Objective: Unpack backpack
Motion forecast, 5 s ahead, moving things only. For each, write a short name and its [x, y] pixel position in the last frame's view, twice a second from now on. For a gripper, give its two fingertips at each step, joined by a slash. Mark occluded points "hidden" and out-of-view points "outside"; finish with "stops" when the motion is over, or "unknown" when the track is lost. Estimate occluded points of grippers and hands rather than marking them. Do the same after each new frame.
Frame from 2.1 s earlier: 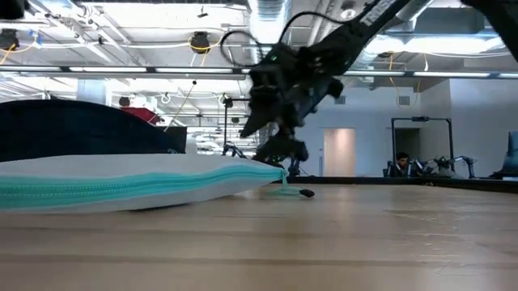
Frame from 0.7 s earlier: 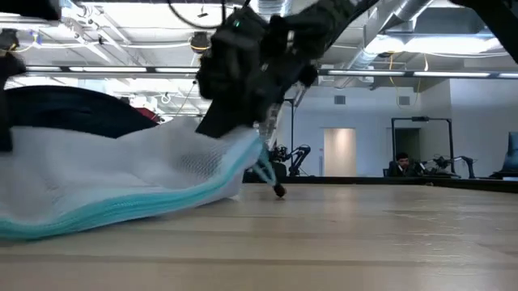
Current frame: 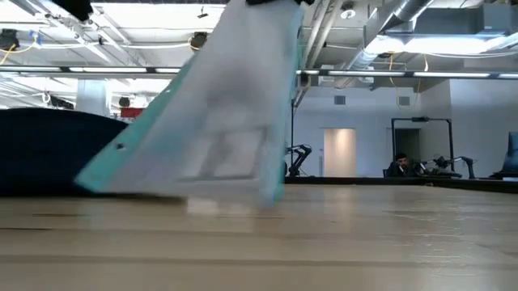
white mesh pouch with teal zipper: [215, 115] [241, 36] [245, 44] [249, 52] [243, 67] [224, 93] [196, 85] [178, 133] [177, 140] [174, 141] [166, 133]
navy Outdoor Products bag: [44, 152] [105, 157] [152, 156] [199, 154] [216, 155] [190, 159] [169, 158] [146, 158] [136, 160] [130, 162] [131, 161]
left gripper: [89, 20]/[83, 20] [96, 114]/[86, 113] [148, 80]/[139, 80] [200, 46]/[193, 46] [218, 28]/[212, 28] [185, 34]/[179, 34] [170, 34]/[165, 35] [165, 33]/[160, 34] [179, 47]/[173, 49] [184, 61]/[178, 63] [175, 74]/[169, 75]
right gripper: [248, 4]/[256, 7] outside outside outside outside [226, 26]/[231, 30] [219, 17]/[226, 20] [184, 85]/[190, 93] [232, 75]/[242, 87] [252, 77]/[264, 92] [228, 98]/[241, 113]

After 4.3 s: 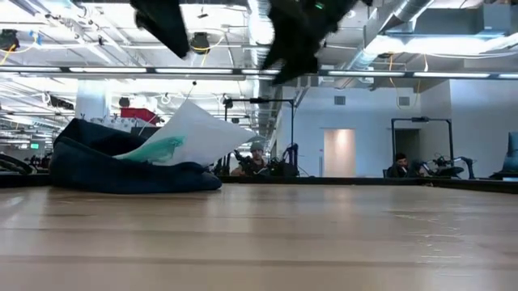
white mesh pouch with teal zipper: [176, 144] [169, 136] [162, 128] [157, 126] [157, 130] [156, 134] [154, 141] [160, 145] [172, 145] [184, 144] [196, 144]
navy Outdoor Products bag: [129, 162] [130, 161] [131, 161] [132, 161] [132, 162] [134, 161] [143, 155] [162, 145] [183, 147] [203, 148] [224, 149]
left gripper: [187, 56]/[181, 58] [179, 69]/[173, 70] [170, 83]/[164, 82] [162, 93]/[155, 91] [158, 97]/[152, 95] [157, 111]/[150, 110] [153, 139]/[147, 139] [160, 160]/[154, 160] [168, 150]/[162, 150] [176, 140]/[170, 141] [185, 129]/[178, 131]
right gripper: [261, 69]/[273, 84] [237, 90]/[250, 105] [213, 110]/[227, 126] [188, 129]/[207, 144] [179, 146]/[200, 161] [188, 150]/[200, 160] [184, 122]/[190, 126] [178, 91]/[184, 97] [176, 78]/[182, 83] [174, 64]/[180, 69] [172, 51]/[178, 55]

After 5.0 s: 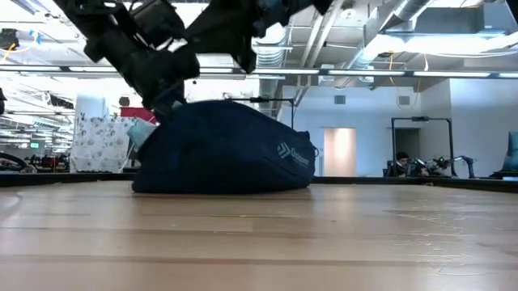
white mesh pouch with teal zipper: [196, 144] [196, 143] [196, 142] [196, 141] [208, 142] [221, 143] [233, 144] [232, 144] [244, 139] [250, 136] [253, 135]
navy Outdoor Products bag: [224, 149] [226, 150] [227, 152] [228, 154] [235, 155] [242, 156] [249, 157] [249, 158] [249, 149] [256, 153] [259, 156]
left gripper: [185, 129]/[178, 131] [172, 128]/[166, 129] [160, 126]/[154, 128] [148, 124]/[142, 126] [162, 138]/[156, 140] [176, 151]/[169, 154] [189, 164]/[182, 167] [199, 167]/[179, 188] [188, 131]/[179, 136] [192, 99]/[187, 101] [196, 87]/[192, 90]
right gripper: [172, 51]/[178, 55] [178, 67]/[184, 72] [184, 84]/[190, 88] [190, 100]/[196, 105] [206, 111]/[212, 116] [221, 122]/[227, 126] [236, 133]/[243, 137] [234, 132]/[240, 135] [241, 131]/[247, 134] [242, 128]/[248, 130] [250, 95]/[255, 102]

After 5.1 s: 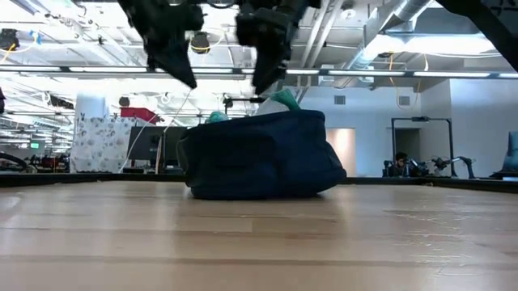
white mesh pouch with teal zipper: [253, 135] [253, 135] [253, 135] [227, 131] [161, 123] [121, 117] [121, 117] [121, 117] [151, 137] hidden hidden
navy Outdoor Products bag: [260, 157] [260, 157] [260, 157] [242, 152] [198, 141] [171, 134] [170, 133] [168, 132] [178, 142] [176, 149] [176, 150]
left gripper: [197, 86]/[193, 89] [201, 109]/[196, 112] [206, 133]/[200, 135] [211, 133]/[204, 135] [217, 98]/[208, 100] [211, 77]/[201, 79] [189, 77]/[179, 79] [166, 77]/[156, 78] [143, 100]/[134, 102] [239, 24]/[229, 29] [295, 1]/[287, 24]
right gripper: [253, 87]/[257, 95] [267, 103]/[272, 109] [281, 120]/[287, 123] [284, 112]/[291, 114] [269, 70]/[279, 72] [268, 57]/[278, 59] [285, 87]/[294, 90] [303, 118]/[310, 120] [295, 124]/[314, 134] [316, 75]/[333, 86] [334, 93]/[344, 105]

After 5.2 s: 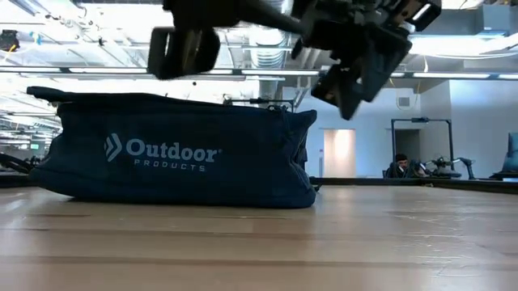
navy Outdoor Products bag: [176, 150] [176, 150] [176, 153] [176, 154] [176, 153] [176, 152] [176, 152] [181, 152] [202, 149] [208, 149] [194, 145]
left gripper: [312, 0]/[304, 31] [312, 51]/[293, 90] [306, 96]/[275, 129] [299, 113]/[270, 134] [295, 111]/[276, 127] [292, 110]/[283, 119] [294, 107]/[289, 114] [316, 112]/[311, 118] [286, 94]/[280, 99] [229, 100]/[218, 109] [322, 57]/[310, 87]
right gripper: [340, 107]/[347, 120] [336, 110]/[355, 104] [334, 112]/[357, 97] [323, 107]/[346, 96] [306, 99]/[327, 95] [289, 91]/[308, 94] [292, 101]/[318, 105] [296, 125]/[305, 155] [333, 139]/[338, 152] [339, 144]/[344, 153] [316, 142]/[321, 151]

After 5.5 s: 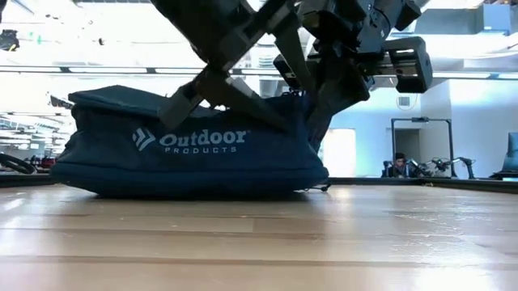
white mesh pouch with teal zipper: hidden hidden hidden [206, 133] [215, 136] [219, 141] [219, 141] hidden hidden hidden [255, 158]
navy Outdoor Products bag: [190, 145] [202, 145] [220, 145] [251, 138] [275, 134] [290, 154] [290, 154] [295, 151] [302, 150] [309, 148] [316, 147]
left gripper: [316, 97]/[291, 131] [313, 118]/[300, 134] [265, 124]/[254, 126] [115, 134]/[104, 135] [73, 126]/[62, 127] [57, 91]/[49, 92] [106, 107]/[99, 111] [163, 116]/[157, 118] [159, 122]/[153, 125] [155, 129]/[149, 132] [151, 136]/[145, 139]
right gripper: [308, 145]/[314, 154] [316, 145]/[321, 153] [342, 133]/[348, 141] [379, 100]/[388, 107] [406, 87]/[418, 92] [422, 85]/[442, 67] [363, 123]/[372, 125] [374, 150]/[385, 151] [371, 148]/[382, 150] [367, 147]/[379, 150] [364, 145]/[376, 149]

